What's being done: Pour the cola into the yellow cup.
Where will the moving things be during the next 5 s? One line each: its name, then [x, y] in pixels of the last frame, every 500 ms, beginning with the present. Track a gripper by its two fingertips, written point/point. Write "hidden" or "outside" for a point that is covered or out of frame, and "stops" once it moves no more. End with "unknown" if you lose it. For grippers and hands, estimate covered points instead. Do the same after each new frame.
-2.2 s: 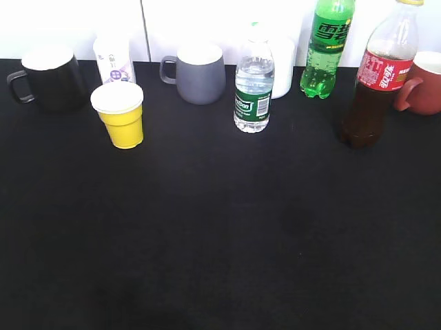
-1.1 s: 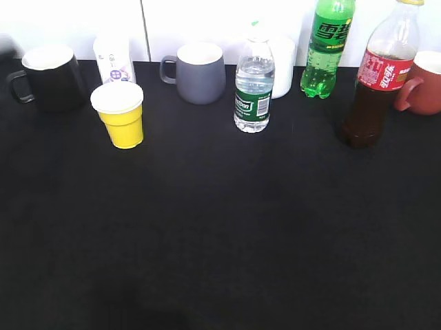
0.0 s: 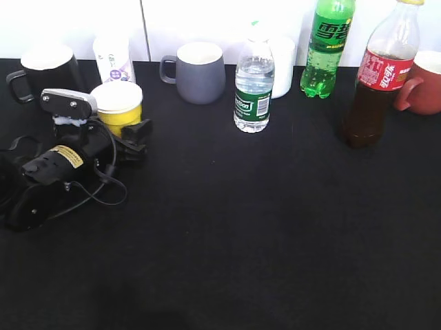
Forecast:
yellow paper cup: [120, 114] [144, 119] [163, 128] [181, 137] [181, 137] [181, 137] [210, 136] [271, 127] [304, 116] stops
cola bottle with red label: [380, 75] [380, 75] [380, 75] [380, 75] [380, 75] [380, 75] [375, 61] [371, 38] [373, 36] [372, 46] [370, 48]
robot's left gripper: [123, 123]/[148, 127] [161, 131]/[179, 145] [195, 149]/[212, 167] [194, 148]/[212, 166] [194, 148]/[212, 166] [194, 148]/[212, 166] [197, 152]/[214, 170] [280, 126]/[302, 148] [300, 132]/[325, 154] [299, 134]/[324, 157] [297, 137]/[321, 159]
robot's right gripper: outside outside outside [411, 127]/outside [360, 89]/[401, 84] [355, 75]/[385, 69] [346, 72]/[375, 61] [342, 38]/[371, 4] [349, 46]/outside [357, 54]/[365, 10] [357, 53]/[364, 10]

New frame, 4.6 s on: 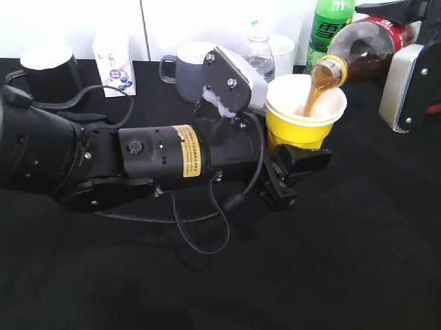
yellow paper cup: [304, 118] [303, 119] [302, 120] [279, 95] [225, 97] [162, 106] [111, 116] stops
cola bottle with red label: [371, 47] [370, 48] [369, 48] [372, 36] [372, 34] [372, 35] [375, 37] [373, 56] [367, 78] stops
robot's left gripper: [298, 135]/[322, 158] [297, 137]/[321, 159] [296, 138]/[320, 160] [287, 117]/[311, 137] [171, 61]/[193, 72] [118, 106]/[139, 113] [117, 125]/[142, 132] [73, 154]/[106, 161] [55, 147]/[90, 155] outside/[2, 134] outside
robot's right gripper: [357, 54]/[365, 10] [357, 53]/[364, 10] [358, 51]/[364, 8] [337, 50]/[359, 5] [334, 33]/[361, 18] [341, 21]/[369, 10] [343, 20]/[372, 10] [340, 79]/[368, 72] [350, 117]/[389, 109] [440, 107]/outside outside

